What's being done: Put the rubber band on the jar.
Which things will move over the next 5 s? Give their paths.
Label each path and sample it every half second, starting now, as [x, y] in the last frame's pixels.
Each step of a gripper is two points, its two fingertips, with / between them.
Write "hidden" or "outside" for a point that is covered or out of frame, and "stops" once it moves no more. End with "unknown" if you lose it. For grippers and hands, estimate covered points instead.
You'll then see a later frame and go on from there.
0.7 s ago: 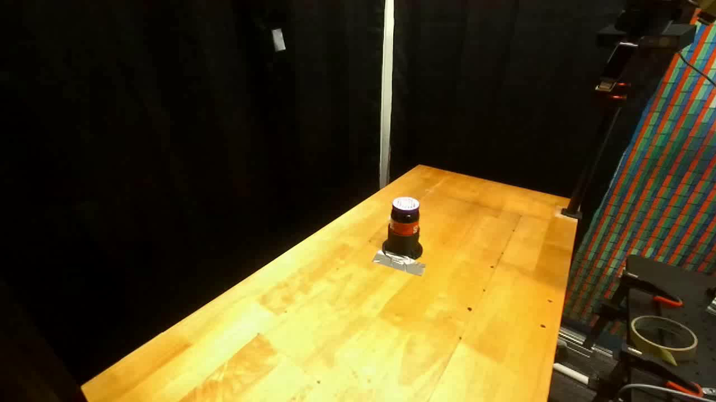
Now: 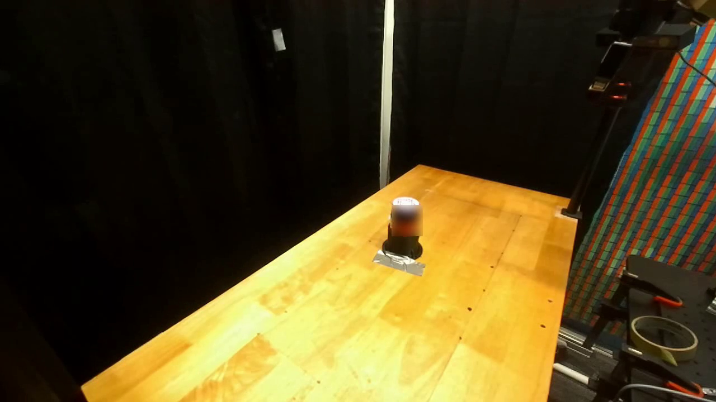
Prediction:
thin rubber band: [595, 89] [515, 121] [447, 157] [419, 185] [399, 196] [393, 209] [404, 216] [412, 215] [418, 213] [409, 218] [415, 222]
gripper: [597, 88]/[590, 100] [514, 125]/[512, 132] [451, 155]/[446, 161] [425, 180]/[420, 190] [404, 190]/[398, 200] [398, 204]/[390, 216] [415, 206]/[406, 225] [431, 203]/[424, 221] [435, 201]/[427, 218] [426, 211]/[422, 225] [436, 225]/[435, 229]

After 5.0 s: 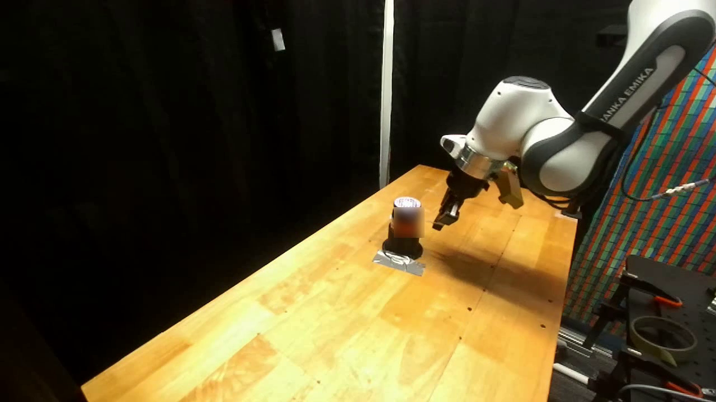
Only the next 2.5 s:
thin rubber band: [415, 222] [419, 221] [423, 219] [421, 214] [413, 205] [405, 220]
gripper: [436, 225]/[435, 229] [456, 212]/[455, 216] [457, 225]/[457, 230] [438, 197]/[436, 201] [435, 187]/[432, 190] [485, 182]/[478, 199]

